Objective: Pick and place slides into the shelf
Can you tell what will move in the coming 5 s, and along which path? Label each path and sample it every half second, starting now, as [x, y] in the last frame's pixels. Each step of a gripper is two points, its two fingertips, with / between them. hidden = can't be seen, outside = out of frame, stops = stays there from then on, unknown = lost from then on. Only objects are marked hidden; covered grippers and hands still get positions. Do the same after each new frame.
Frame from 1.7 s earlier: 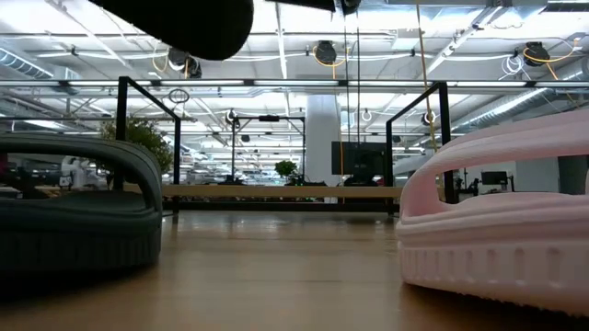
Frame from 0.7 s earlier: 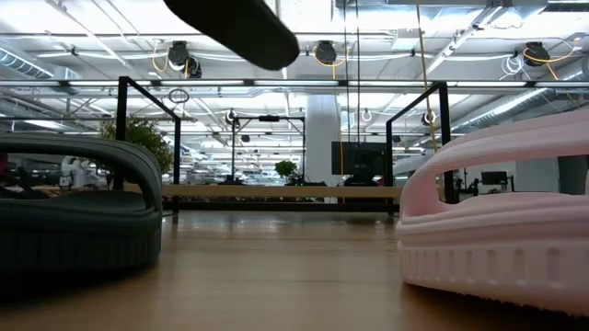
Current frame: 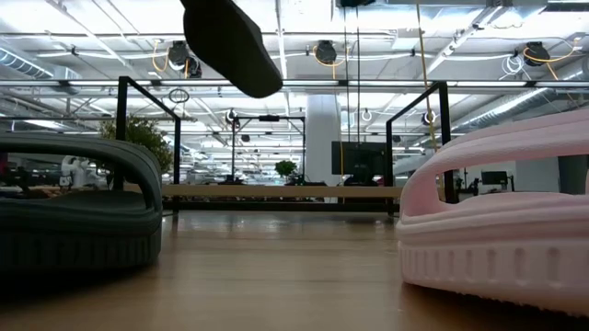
black slide sandal: [231, 44] [237, 54] [244, 77] [249, 108] [243, 122] [225, 133] [207, 144] [210, 140] [197, 147] [186, 152] [183, 154]
robot's left gripper: [222, 25]/[222, 25] [225, 28]/[225, 28] [230, 43]/[230, 43] [242, 94]/[242, 94] [223, 113]/[223, 113] [203, 129]/[203, 129] [198, 122]/[198, 122] [201, 111]/[201, 111] [192, 120]/[192, 120] [166, 136]/[166, 136] [161, 138]/[161, 138]
robot's right gripper: [346, 3]/outside [325, 15]/[332, 12] [338, 24]/[345, 24] [342, 26]/[348, 27] [345, 37]/[351, 38] [347, 48]/[352, 49] stops

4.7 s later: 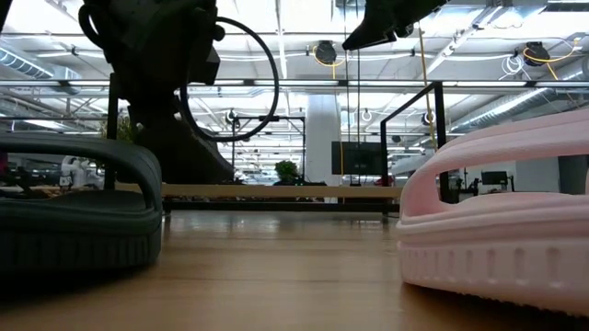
black slide sandal: [183, 153] [183, 155] [184, 157] [184, 160] [184, 162] stops
robot's left gripper: [166, 135]/[166, 135] [158, 139]/[158, 139] [174, 128]/[175, 131] [183, 137]/[184, 140] [180, 141]/[182, 146] [180, 140]/[186, 153] [181, 137]/[188, 153] [193, 111]/[202, 120] [98, 43]/outside outside outside
robot's right gripper: [346, 47]/[352, 48] [345, 45]/[351, 46] [344, 41]/[350, 42] [342, 39]/[348, 41] [340, 37]/[346, 40] [340, 37]/[346, 40] [339, 37]/[347, 41] [340, 38]/[347, 42] [340, 38]/[347, 42] [339, 37]/[347, 42] outside/[337, 9]

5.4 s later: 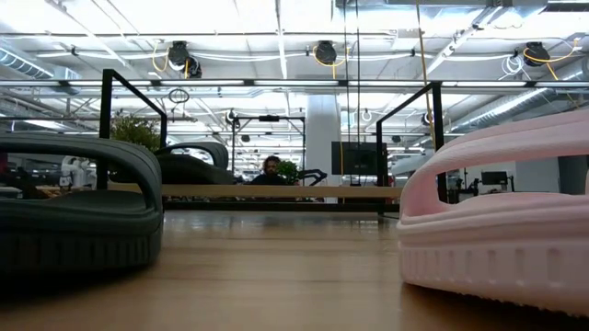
black slide sandal: [66, 204] [66, 204] [66, 204] [66, 204] [66, 204] [66, 204] [66, 204] [66, 204] [77, 201] [92, 189] [106, 141]
robot's right gripper: outside outside outside outside [110, 109]/[123, 83] [84, 81]/[107, 71] [70, 106]/[97, 95] [79, 155]/[105, 128] [115, 164]/[135, 137] [131, 158]/[136, 150] [147, 72]/[147, 72]

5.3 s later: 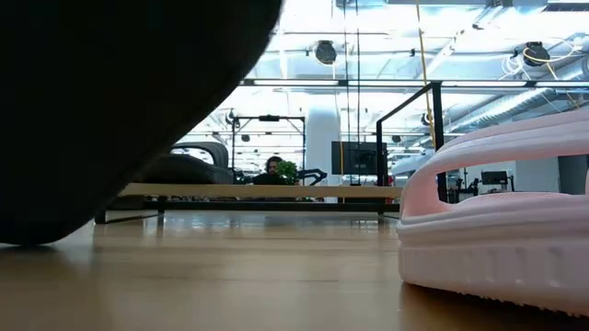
black slide sandal: [184, 165] [184, 165] [184, 165] [184, 165] [184, 165] [180, 164] [174, 163] [169, 163] stops
black slide sandal: [106, 92] [189, 0] [269, 41] [270, 86] [272, 131] [266, 146] [257, 154] [250, 160] stops
robot's right gripper: outside outside outside [296, 67]/[296, 67] [292, 100]/[292, 100] [282, 118]/[282, 118] [267, 138]/[267, 138] [261, 135]/[261, 135] [261, 134]/[261, 134] [261, 135]/[261, 135] [254, 137]/[254, 137]

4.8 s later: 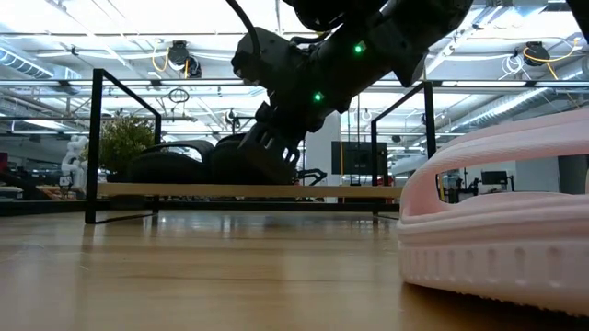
black slide sandal: [171, 163] [163, 163] [157, 163] stops
black slide sandal: [248, 160] [242, 161] [236, 162] [233, 162] [229, 163] stops
robot's left gripper: outside outside outside outside outside outside outside outside outside outside [507, 33]/outside
robot's right gripper: [261, 134]/[261, 134] [253, 138]/[254, 138] [249, 135]/[249, 135] [241, 141]/[244, 138] [238, 147]/[248, 134] [235, 95]/[248, 79] outside outside outside stops

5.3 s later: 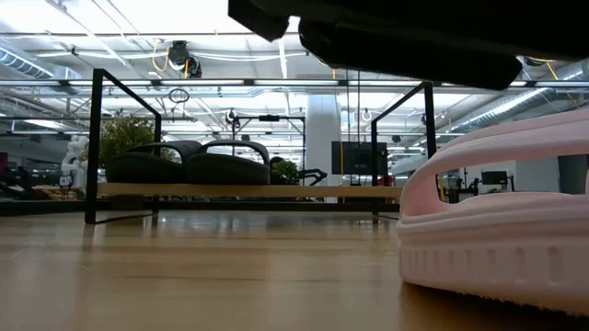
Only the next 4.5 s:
pink slide sandal: [515, 211] [509, 211] [495, 211] [481, 206] [470, 192] [468, 122] [449, 22] [378, 24] [357, 53] [338, 81]
robot's left gripper: [511, 58]/outside [468, 153]/[521, 186] [428, 146]/[465, 184] [425, 155]/[460, 189] [423, 157]/[428, 165] [443, 31]/[444, 31] outside outside [348, 9]/[348, 9] [332, 45]/[332, 45]

